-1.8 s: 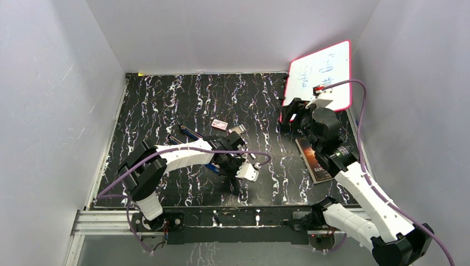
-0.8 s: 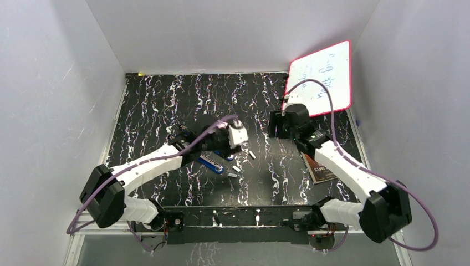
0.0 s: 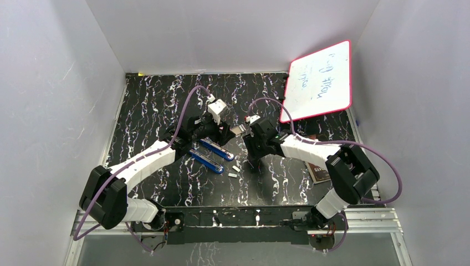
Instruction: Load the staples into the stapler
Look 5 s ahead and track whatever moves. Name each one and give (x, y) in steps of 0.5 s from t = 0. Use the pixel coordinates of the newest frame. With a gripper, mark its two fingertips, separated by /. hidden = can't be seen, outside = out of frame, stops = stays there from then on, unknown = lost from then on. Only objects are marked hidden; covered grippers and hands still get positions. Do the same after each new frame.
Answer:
left gripper: (235, 135)/(224, 144) (236, 135)/(224, 144) (236, 135)/(224, 144) (236, 135)/(224, 144) (237, 135)/(226, 143) (239, 134)/(228, 142) (243, 133)/(232, 141) (250, 134)/(239, 142) (254, 134)/(243, 141) (256, 136)/(249, 141) (257, 137)/(252, 141)
right gripper: (246, 144)/(252, 160) (247, 148)/(252, 160) (248, 151)/(253, 159) (249, 154)/(253, 158) (253, 154)/(255, 157) (257, 152)/(259, 155) (259, 149)/(261, 152) (256, 143)/(258, 146) stops

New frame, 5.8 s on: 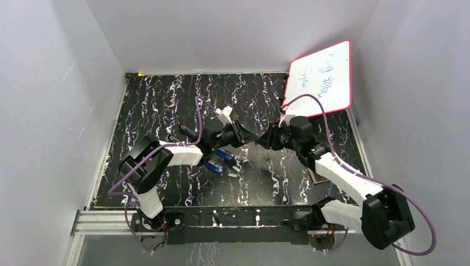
silver staple strip: (256, 140) (252, 146) hidden hidden hidden hidden hidden hidden hidden (233, 182) (233, 182)
silver staple strip: (267, 155) (286, 166) (286, 166) (286, 166) (286, 166) (286, 166) (286, 166) hidden hidden hidden hidden
left gripper: (257, 137)/(254, 140) (255, 144)/(251, 147) (247, 165)/(243, 166) (232, 187)/(228, 187) (232, 187)/(227, 187) (235, 186)/(229, 185) (243, 181)/(236, 181) (244, 171)/(235, 177) (245, 162)/(235, 173) (245, 156)/(234, 170) (245, 155)/(234, 169)
right gripper: (255, 141)/(261, 146) (265, 134)/(272, 145) (269, 132)/(275, 143) (269, 132)/(275, 143) (269, 132)/(275, 143) (270, 132)/(276, 143) (282, 135)/(283, 144) (279, 138)/(282, 152) (275, 142)/(281, 159) (273, 144)/(280, 164) (275, 151)/(280, 165)

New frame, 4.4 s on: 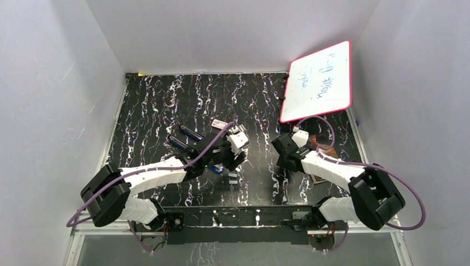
left gripper: (245, 156)/(234, 170) (245, 155)/(234, 169) (243, 152)/(232, 166) (232, 144)/(224, 156) (229, 140)/(221, 153) (229, 139)/(221, 152) (228, 137)/(222, 150) (226, 128)/(220, 145) (222, 125)/(218, 143) (221, 123)/(218, 143) (223, 121)/(222, 141)
right gripper: (273, 144)/(280, 164) (275, 149)/(280, 165) (274, 160)/(277, 165) (257, 157)/(260, 161) (255, 158)/(259, 161) (258, 158)/(261, 161) (258, 158)/(261, 161) (250, 153)/(253, 156) (246, 151)/(249, 154) (246, 151)/(250, 154) (247, 146)/(250, 149)

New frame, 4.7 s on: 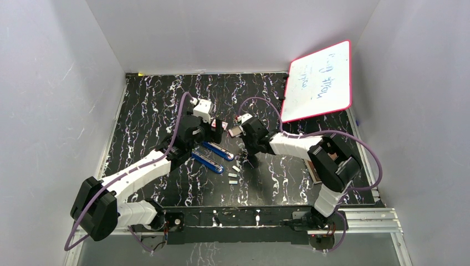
silver staple strip: hidden hidden hidden (247, 126) (246, 126) (245, 126) (245, 126) (245, 126) (245, 126) (242, 140) hidden
left gripper: (221, 123)/(218, 143) (224, 120)/(224, 141) (228, 118)/(230, 138) (231, 116)/(236, 136) (236, 114)/(239, 134) (241, 115)/(243, 132) (246, 120)/(246, 132) (245, 123)/(245, 130) (246, 124)/(246, 131) (242, 137)/(243, 144) (235, 164)/(233, 168)
right gripper: (247, 151)/(250, 154) (248, 143)/(250, 146) (248, 136)/(249, 139) (249, 128)/(249, 131) (247, 127)/(247, 131) (247, 125)/(246, 130) (247, 125)/(246, 130) (247, 125)/(246, 130) (248, 120)/(248, 134) (259, 106)/(267, 124) (266, 109)/(272, 124)

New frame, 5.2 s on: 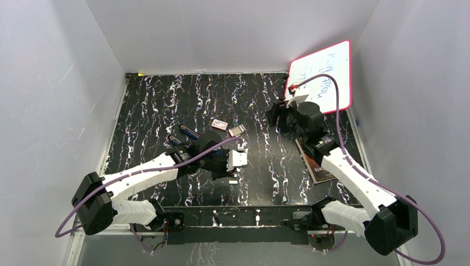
left gripper: (232, 173)/(230, 176) (217, 183)/(213, 181) (216, 183)/(211, 181) (215, 162)/(211, 168) (215, 139)/(211, 153) (214, 116)/(211, 138) (207, 111)/(206, 134) (200, 108)/(201, 132) (192, 106)/(196, 129) (188, 105)/(192, 128) (189, 105)/(192, 128)
right gripper: (267, 112)/(271, 126) (264, 116)/(268, 128) (262, 119)/(266, 131) (259, 121)/(265, 134) (257, 124)/(264, 136) (254, 127)/(264, 138) (246, 143)/(255, 154) (236, 163)/(244, 173) (226, 182)/(233, 192) (219, 193)/(226, 202) (217, 192)/(224, 200)

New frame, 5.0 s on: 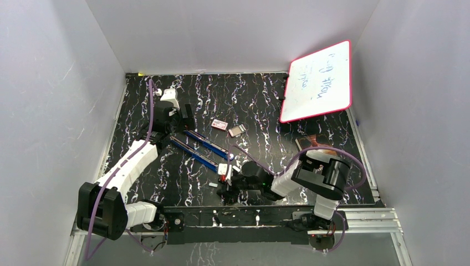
silver staple strip: (213, 184) (213, 184) (213, 184) (213, 184) (213, 184) (213, 184) (213, 182) (211, 174) (209, 165) (208, 157) (206, 156)
right gripper: (217, 192)/(225, 201) (216, 190)/(222, 198) (215, 188)/(220, 196) (214, 187)/(218, 194) (214, 186)/(217, 192) (214, 185)/(216, 190) (214, 182)/(215, 187) (212, 173)/(213, 178) (211, 164)/(212, 168) (209, 156)/(211, 160) (207, 155)/(209, 159)

